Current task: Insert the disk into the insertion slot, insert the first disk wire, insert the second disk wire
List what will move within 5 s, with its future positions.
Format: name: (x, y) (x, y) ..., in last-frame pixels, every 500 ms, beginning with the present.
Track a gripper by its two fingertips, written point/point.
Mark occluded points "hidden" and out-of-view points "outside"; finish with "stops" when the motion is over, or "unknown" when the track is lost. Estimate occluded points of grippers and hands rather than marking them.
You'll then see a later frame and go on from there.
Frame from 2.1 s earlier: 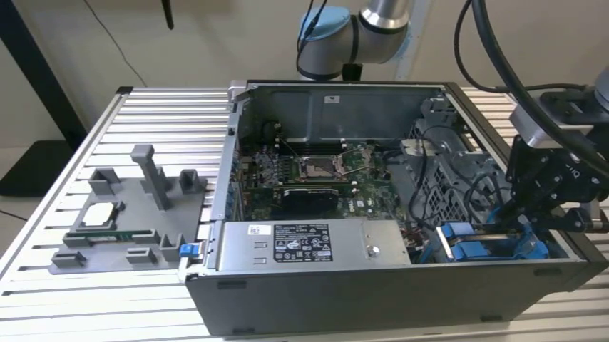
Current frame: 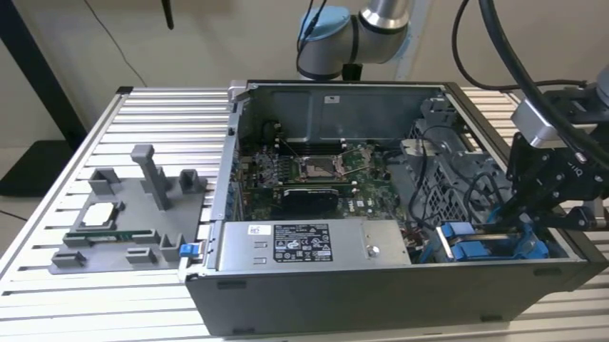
gripper: (509, 216)/(509, 216) (508, 217)/(508, 217) (507, 218)/(507, 218) (505, 218)/(505, 218) (504, 220)/(504, 220) (494, 192)/(524, 244) (498, 182)/(533, 240) (505, 171)/(543, 229) (512, 165)/(552, 223) (514, 164)/(554, 223) (511, 161)/(551, 218)

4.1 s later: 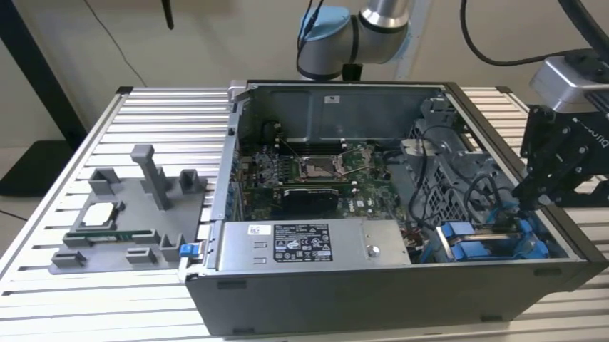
gripper: (513, 164)/(553, 223) (513, 164)/(554, 222) (511, 160)/(550, 216) (515, 158)/(555, 214) (517, 162)/(557, 217) (516, 164)/(557, 219) (515, 165)/(555, 220) (514, 166)/(554, 221) (526, 198)/(526, 198) stops

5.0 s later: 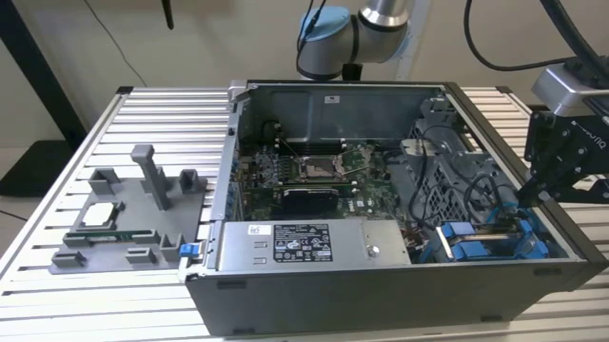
gripper: (526, 198)/(526, 198) (527, 195)/(527, 195) (528, 193)/(528, 193) (526, 191)/(526, 191) (524, 189)/(524, 189) (519, 188)/(519, 188) (512, 189)/(512, 189) (503, 189)/(503, 189) (497, 188)/(497, 188) (493, 189)/(493, 189) (491, 190)/(491, 190)

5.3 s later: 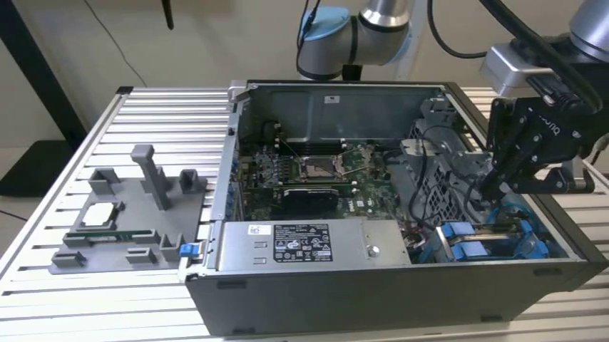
gripper: (490, 192)/(490, 192) (489, 195)/(489, 195) (488, 198)/(488, 198) (489, 201)/(489, 201) (490, 204)/(490, 204) (490, 206)/(490, 206) (493, 206)/(493, 206) stops

